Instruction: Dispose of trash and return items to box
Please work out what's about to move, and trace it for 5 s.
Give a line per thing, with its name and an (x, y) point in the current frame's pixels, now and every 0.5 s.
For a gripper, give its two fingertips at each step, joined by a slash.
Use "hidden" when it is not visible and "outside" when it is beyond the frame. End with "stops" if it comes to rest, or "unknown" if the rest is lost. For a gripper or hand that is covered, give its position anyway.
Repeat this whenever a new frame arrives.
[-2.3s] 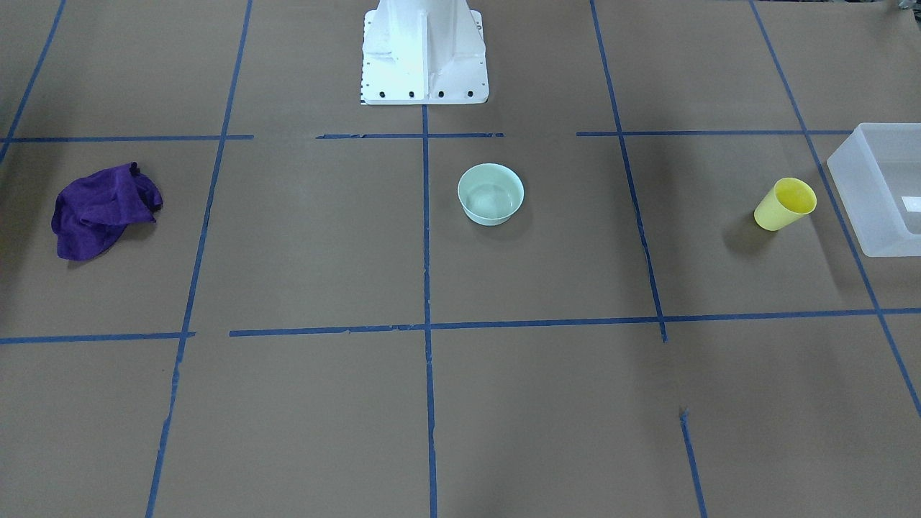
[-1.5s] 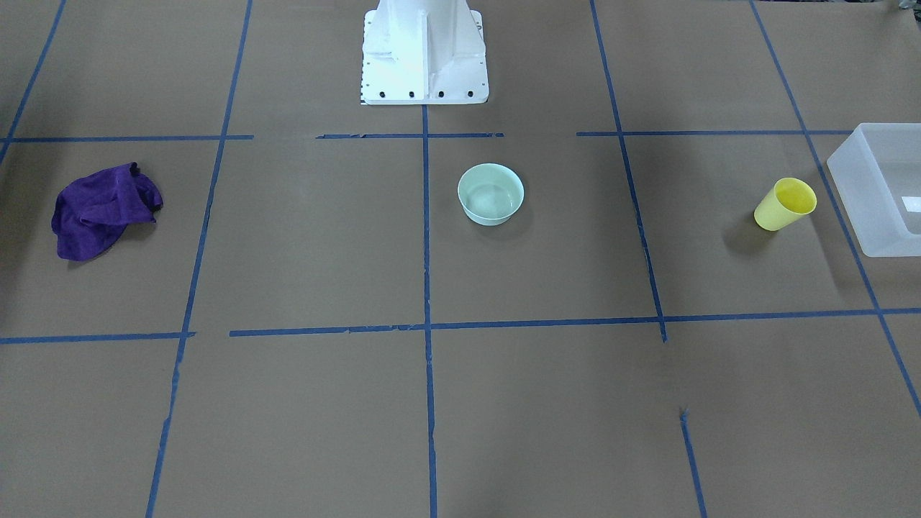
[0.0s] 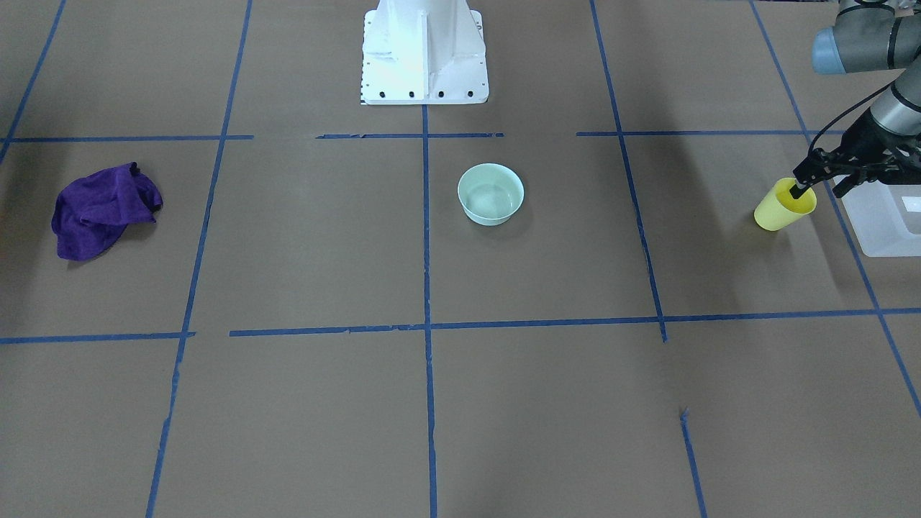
yellow cup: (784, 204) (783, 202) (782, 200) (805, 195) (851, 189) (896, 183) (920, 186) hidden hidden hidden hidden
purple cloth: (102, 210) (102, 210) (102, 210) (102, 210) (102, 210) (102, 210) (102, 210) (102, 210) (104, 209) (106, 209) (90, 196)
robot's left gripper: (834, 195)/(793, 195) (817, 197)/(782, 197) (798, 202)/(794, 202) (797, 196)/(795, 195) (848, 187)/(846, 187) outside/(920, 186) outside outside outside outside outside
robot's right gripper: outside outside outside outside outside outside (77, 225)/(26, 233) (121, 215)/(71, 226) (127, 210)/(84, 220) (111, 200)/(107, 201) (86, 180)/(83, 180)

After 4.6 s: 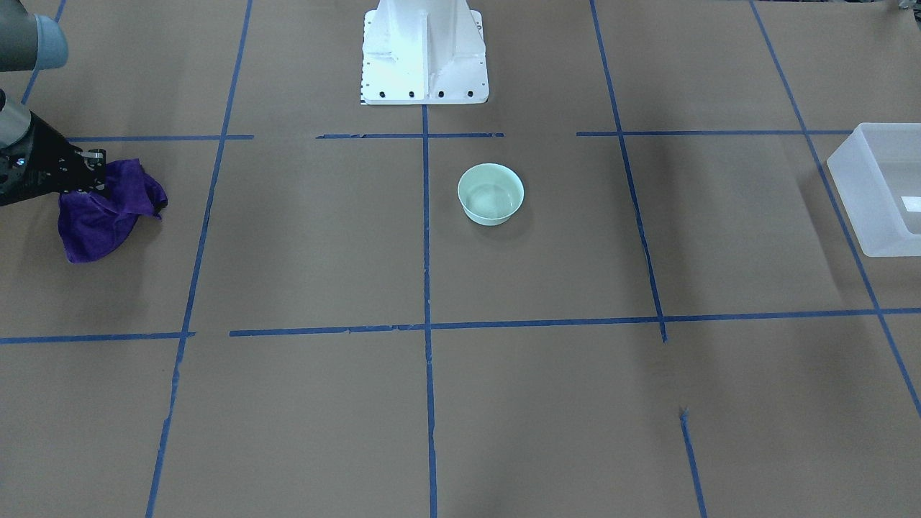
purple cloth: (106, 209) (88, 194) (65, 182) (32, 177) (10, 172) (3, 167) (3, 168) hidden hidden hidden hidden
robot's left gripper: outside outside outside outside (917, 191)/(915, 191) outside/(904, 192) outside/(920, 183) outside (920, 178)/(861, 174) (770, 179)/(722, 174) (690, 175)/(645, 171)
robot's right gripper: (109, 197)/(106, 197) (80, 178)/(78, 178) (34, 156)/(31, 157) outside outside outside outside outside outside outside outside

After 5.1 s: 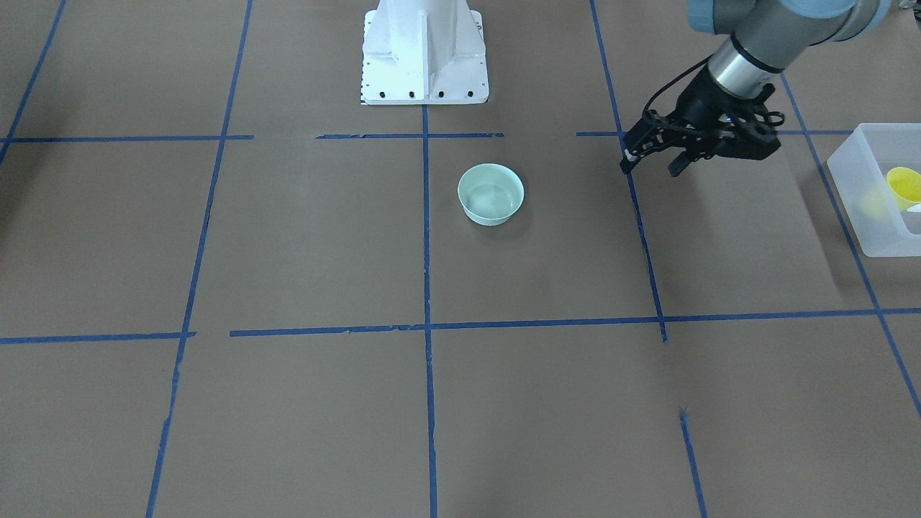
pale green bowl: (491, 194) (491, 194) (490, 194) (487, 187) (483, 181) (507, 173) (568, 189) (657, 202) hidden hidden hidden
robot's left gripper: (667, 174)/(622, 171) (578, 179)/(536, 181) (542, 181)/(502, 187) (532, 181)/(499, 185) (512, 180)/(508, 180) (536, 170)/(535, 170) (598, 186)/(597, 186) (680, 204)/(679, 205) (819, 220)/(817, 220) outside outside

